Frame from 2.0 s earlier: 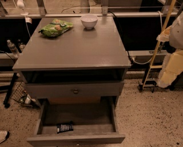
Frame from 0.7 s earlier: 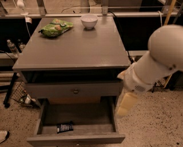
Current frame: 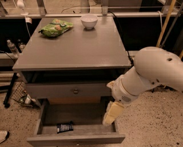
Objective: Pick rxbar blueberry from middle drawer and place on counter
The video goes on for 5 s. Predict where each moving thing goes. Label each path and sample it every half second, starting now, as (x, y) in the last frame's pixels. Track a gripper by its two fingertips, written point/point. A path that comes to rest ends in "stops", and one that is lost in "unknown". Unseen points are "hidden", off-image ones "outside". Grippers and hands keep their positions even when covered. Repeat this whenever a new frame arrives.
robot gripper with yellow fingers: (107, 85)/(105, 125) (100, 93)/(98, 129) (93, 101)/(89, 134) (89, 106)/(84, 136) (87, 107)/(80, 136) (84, 106)/(78, 133) (82, 105)/(76, 132) (80, 105)/(74, 130) (77, 105)/(72, 130) (73, 106)/(68, 131) (70, 107)/(66, 132)

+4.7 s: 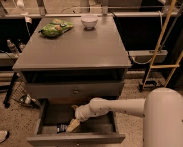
dark blue rxbar blueberry bar: (65, 127) (65, 127) (65, 127) (65, 127) (65, 127) (65, 126) (66, 125) (68, 124) (72, 119) (76, 114) (82, 111)
robot gripper with yellow fingers: (71, 106)/(67, 132) (70, 107)/(66, 132) (69, 109)/(65, 133) (68, 110)/(64, 133) (67, 111)/(63, 133) (65, 115)/(62, 129) (63, 119)/(61, 129) (64, 119)/(63, 128) (68, 114)/(67, 123) (72, 109)/(71, 118) (77, 107)/(77, 116)

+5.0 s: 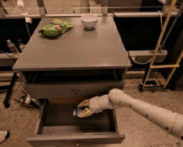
dark blue rxbar blueberry bar: (82, 111) (88, 110) (90, 107) (91, 103) (91, 99) (92, 95) (92, 92) (94, 84) (98, 76) (97, 65) (97, 53)
robot gripper with yellow fingers: (77, 107)/(77, 116) (83, 104)/(83, 114) (85, 101)/(85, 111) (86, 98)/(86, 108) (86, 94)/(87, 104) (86, 90)/(87, 100) (86, 86)/(88, 96) (89, 79)/(90, 90) (92, 71)/(94, 82) (92, 59)/(95, 71) (92, 48)/(96, 60)

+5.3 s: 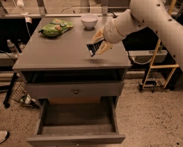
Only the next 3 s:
robot gripper with yellow fingers: (92, 42)/(96, 54) (93, 39)/(96, 51) (94, 38)/(96, 50) (93, 36)/(96, 51) (92, 34)/(95, 52) (92, 31)/(96, 55) (92, 26)/(99, 61)

